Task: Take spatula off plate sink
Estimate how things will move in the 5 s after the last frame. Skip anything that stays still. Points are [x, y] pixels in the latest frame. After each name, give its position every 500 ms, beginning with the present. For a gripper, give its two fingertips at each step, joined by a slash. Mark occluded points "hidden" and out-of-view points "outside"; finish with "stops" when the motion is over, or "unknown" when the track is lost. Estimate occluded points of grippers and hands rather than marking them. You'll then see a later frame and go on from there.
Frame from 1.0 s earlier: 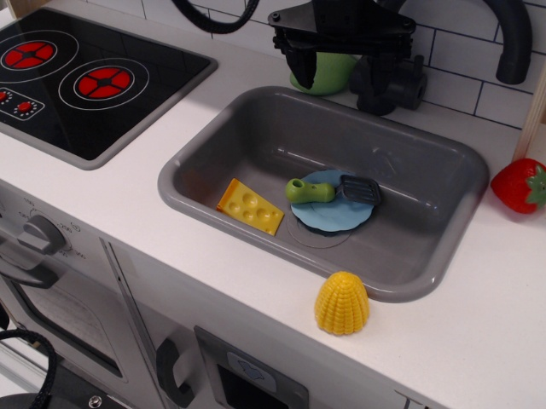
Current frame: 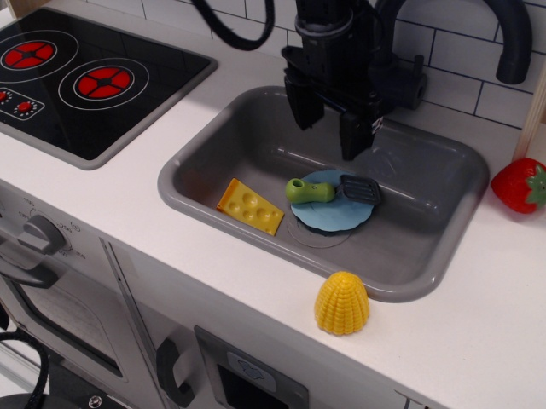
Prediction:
green-handled gray spatula: [333, 190] [333, 190] [333, 190] [333, 190] [334, 189] [329, 185] [333, 169] [346, 158] [367, 205] [362, 224] [357, 242]
black robot gripper: [305, 129]/[351, 159] [303, 148]/[337, 182] [298, 166]/[328, 203] [296, 176]/[324, 212] [299, 188]/[317, 213] [303, 193]/[315, 212] [308, 181]/[320, 199] [320, 173]/[333, 189] [338, 219]/[352, 237] [333, 235]/[347, 252] [328, 251]/[343, 268]

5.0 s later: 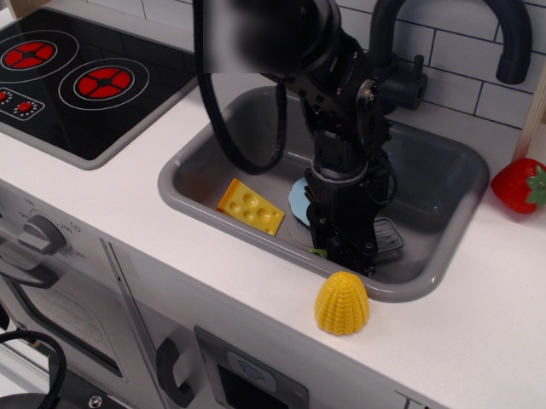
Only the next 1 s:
black robot gripper: [328, 251]/[343, 268] [325, 222]/[352, 249] [323, 180]/[362, 216]

